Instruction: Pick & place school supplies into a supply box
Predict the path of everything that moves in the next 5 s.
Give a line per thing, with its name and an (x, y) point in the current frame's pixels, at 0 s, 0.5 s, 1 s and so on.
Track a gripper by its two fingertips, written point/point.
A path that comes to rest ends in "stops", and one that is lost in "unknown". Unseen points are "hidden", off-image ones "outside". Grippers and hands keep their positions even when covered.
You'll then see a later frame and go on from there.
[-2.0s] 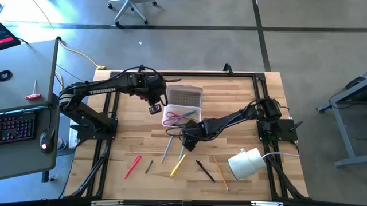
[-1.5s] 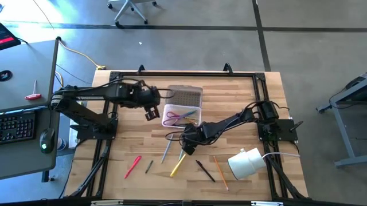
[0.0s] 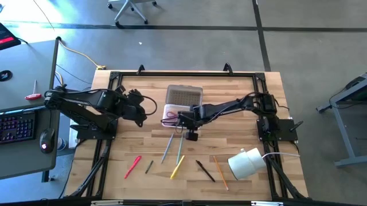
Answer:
red marker: (133, 167) (133, 167) (133, 167) (131, 166) (128, 165) (128, 161) (135, 148) (140, 137) hidden hidden (139, 136)
robot's left gripper: (139, 100)/(141, 103) (132, 131)/(133, 133) (133, 152)/(134, 155) (137, 155)/(138, 162) (135, 154)/(137, 161) (136, 149)/(137, 151) (149, 131)/(150, 133) (150, 126)/(150, 127) (145, 134)/(146, 141) (146, 130)/(146, 136) (140, 119)/(141, 125)

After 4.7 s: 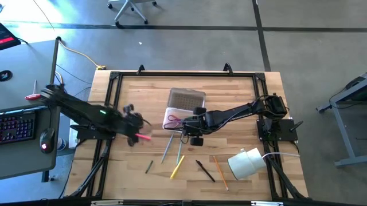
robot's left gripper: (143, 121)/(144, 127) (142, 129)/(142, 134) (143, 131)/(143, 137) (144, 133)/(144, 138) (146, 130)/(147, 131) (146, 128)/(148, 132) (146, 128)/(148, 131) (145, 124)/(148, 128) (146, 122)/(148, 125) (147, 125)/(148, 125) (159, 128)/(159, 128)
robot's right gripper: (193, 129)/(193, 124) (192, 129)/(192, 124) (190, 130)/(190, 126) (190, 131)/(190, 126) (190, 131)/(190, 126) (189, 131)/(190, 126) (189, 131)/(189, 126) (185, 132)/(185, 128) (184, 136)/(185, 132) (185, 141)/(185, 137) (183, 142)/(184, 138)

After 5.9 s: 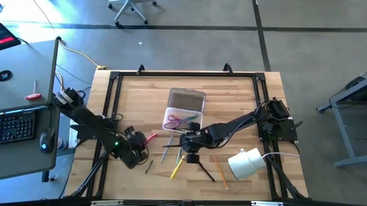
red marker: (147, 141) (147, 139) (148, 137) (148, 135) (162, 132) (176, 129) (185, 127) stops
robot's left gripper: (146, 138)/(148, 143) (147, 134)/(150, 138) (148, 133)/(149, 134) (151, 133)/(152, 134) (174, 123)/(174, 125) (185, 119)/(185, 122) (190, 112)/(192, 117) (192, 107)/(194, 112) (192, 107)/(194, 111) (190, 108)/(190, 110) (180, 104)/(181, 106)
robot's right gripper: (184, 147)/(185, 142) (184, 147)/(185, 143) (184, 147)/(184, 143) (184, 148)/(184, 143) (189, 157)/(189, 152) (193, 164)/(193, 159) (212, 158)/(214, 154) (216, 159)/(218, 155) (213, 156)/(215, 154) (213, 154)/(213, 154) (211, 154)/(212, 151)

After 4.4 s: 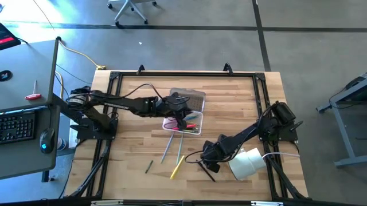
orange pencil: hidden hidden (224, 163) (223, 163) (224, 162) hidden hidden hidden hidden (189, 117) (189, 117)
robot's left gripper: (192, 109)/(193, 112) (181, 105)/(181, 105) (180, 105)/(181, 106) (180, 104)/(181, 106) (179, 103)/(179, 104) (166, 105)/(166, 107) (152, 92)/(153, 93) (146, 92)/(147, 94) (148, 93)/(148, 95) (150, 97)/(151, 99) (153, 100)/(154, 102)
robot's right gripper: (213, 155)/(214, 154) (213, 152)/(214, 151) (216, 158)/(219, 155) (218, 161)/(221, 158) (214, 155)/(214, 155) (189, 141)/(189, 141) (174, 118)/(174, 118) (171, 118)/(171, 117) (175, 121)/(175, 117) (186, 159)/(187, 154) (201, 167)/(203, 162)

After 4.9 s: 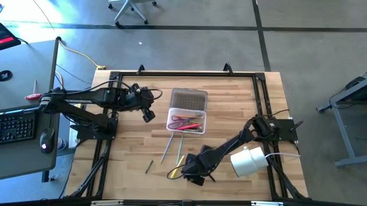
black pen: (205, 171) hidden hidden hidden hidden (190, 122) (190, 122) (190, 122) (190, 122) hidden (190, 122)
robot's right gripper: (200, 168)/(201, 163) (201, 164)/(202, 161) (184, 145)/(184, 144) (182, 122)/(182, 121) (182, 125)/(182, 121) (176, 162)/(174, 158) (178, 172)/(175, 167) (182, 168)/(179, 164) (174, 169)/(173, 168) (178, 130)/(178, 130) (179, 159)/(178, 155)

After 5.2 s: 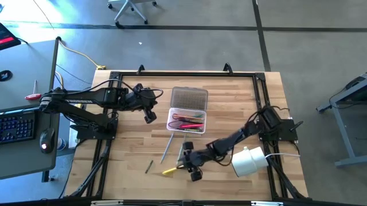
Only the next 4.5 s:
yellow marker: (175, 169) (174, 168) (174, 164) (176, 127) (184, 122) (183, 121) (183, 121) (183, 123) stops
light teal pen: (181, 149) (181, 149) (179, 149) (179, 149) (179, 149) (179, 149) (179, 149) (180, 154) (180, 157) (181, 158)
robot's right gripper: (180, 169)/(178, 163) (182, 168)/(181, 163) (179, 167)/(179, 166) (181, 128)/(181, 127) (185, 126)/(186, 123) (179, 150)/(177, 145) (177, 154)/(176, 149) (179, 161)/(178, 158) stops

